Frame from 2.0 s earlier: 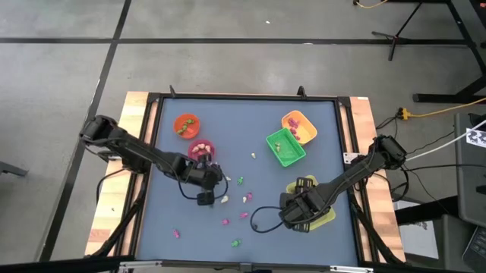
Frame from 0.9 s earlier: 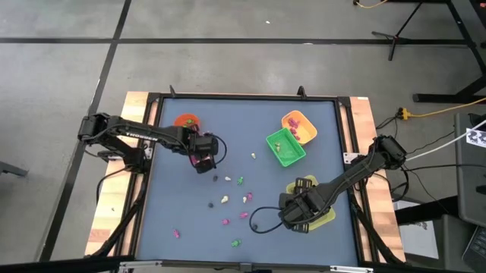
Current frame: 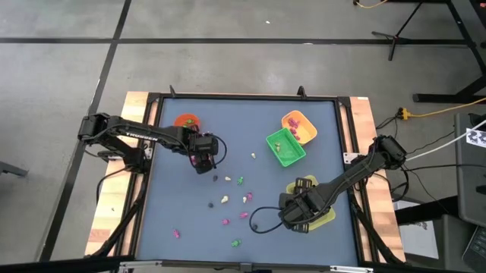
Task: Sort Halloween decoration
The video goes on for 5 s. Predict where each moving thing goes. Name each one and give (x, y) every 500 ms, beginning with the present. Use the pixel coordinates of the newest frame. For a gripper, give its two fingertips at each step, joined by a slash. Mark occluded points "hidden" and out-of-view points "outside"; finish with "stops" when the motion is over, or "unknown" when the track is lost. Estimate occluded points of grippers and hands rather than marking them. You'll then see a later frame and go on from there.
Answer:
robot's right gripper: (294, 213)/(296, 198) (294, 213)/(296, 198) (292, 216)/(294, 201) (266, 227)/(265, 211) (257, 232)/(255, 217) (255, 233)/(252, 219) (254, 233)/(251, 219) (253, 230)/(252, 223) (253, 229)/(252, 223) (254, 231)/(252, 225) (268, 220)/(267, 213)

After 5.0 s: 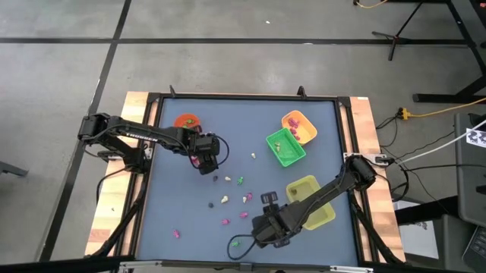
robot's right gripper: (268, 220)/(267, 213) (287, 204)/(286, 198) (299, 197)/(298, 191) (299, 198)/(298, 190) (299, 199)/(297, 187) (285, 200)/(283, 189) (254, 200)/(250, 188) (249, 201)/(244, 191) (252, 201)/(247, 192) stops

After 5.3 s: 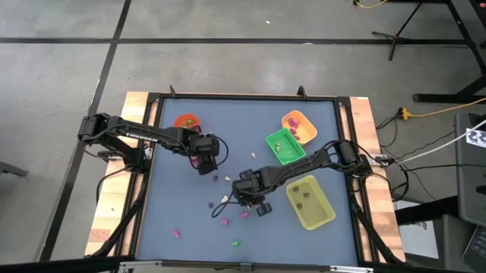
robot's left gripper: (207, 147)/(209, 154) (207, 147)/(209, 154) (207, 147)/(209, 155) (207, 149)/(209, 157) (196, 165)/(197, 173) (185, 189)/(184, 198) (172, 213)/(173, 222) (178, 232)/(175, 242) (180, 232)/(175, 241) (178, 233)/(174, 240) (177, 234)/(175, 237)
robot's right gripper: (250, 197)/(249, 194) (251, 196)/(250, 194) (261, 190)/(260, 188) (281, 161)/(281, 159) (293, 136)/(293, 134) (307, 134)/(307, 133) (303, 133)/(304, 130) (301, 134)/(303, 127) stops

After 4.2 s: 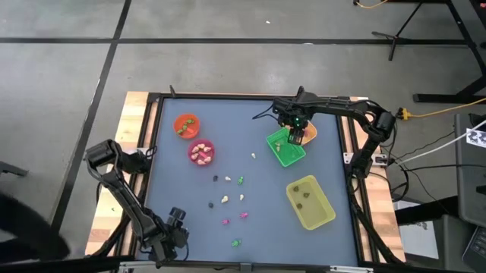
robot's left gripper: (179, 231)/(175, 240) (177, 233)/(175, 238) (177, 234)/(176, 236) (186, 226)/(186, 228) (213, 200)/(212, 202) (235, 165)/(235, 167) (244, 153)/(244, 154) (252, 152)/(252, 154) stops
robot's right gripper: (297, 133)/(299, 126) (297, 133)/(299, 126) (298, 133)/(300, 126) (300, 133)/(302, 126) (292, 145)/(294, 139) (267, 149)/(269, 143) (252, 154)/(254, 147) (251, 158)/(253, 151) stops

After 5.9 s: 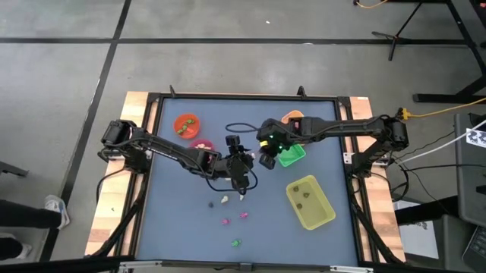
purple toy figure: (252, 155) (257, 157) (263, 159) (267, 160) hidden hidden hidden hidden hidden hidden hidden
robot's left gripper: (252, 150)/(253, 158) (252, 150)/(253, 158) (249, 158)/(250, 166) (223, 173)/(224, 182) (213, 177)/(214, 185) stops
robot's right gripper: (260, 151)/(260, 150) (273, 139)/(273, 138) (270, 155)/(271, 153) (266, 164)/(267, 159) (260, 167)/(260, 158) (263, 164)/(264, 155) (266, 164)/(267, 156) (266, 164)/(267, 159) (266, 162)/(266, 160) (265, 159)/(265, 158) (277, 139)/(277, 137)

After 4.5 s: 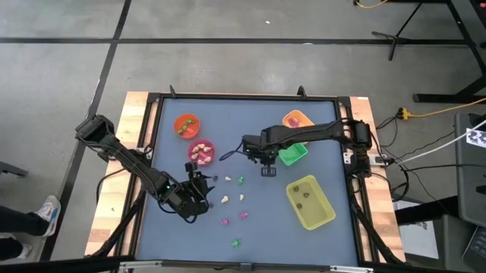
robot's right gripper: (265, 159)/(265, 158) (277, 139)/(277, 137) (292, 117)/(293, 116) (296, 115)/(297, 114) (296, 115)/(297, 114) (295, 117)/(298, 113) (291, 118)/(296, 110) (262, 130)/(266, 122) (243, 140)/(248, 132) (249, 150)/(255, 143) (250, 156)/(256, 150)

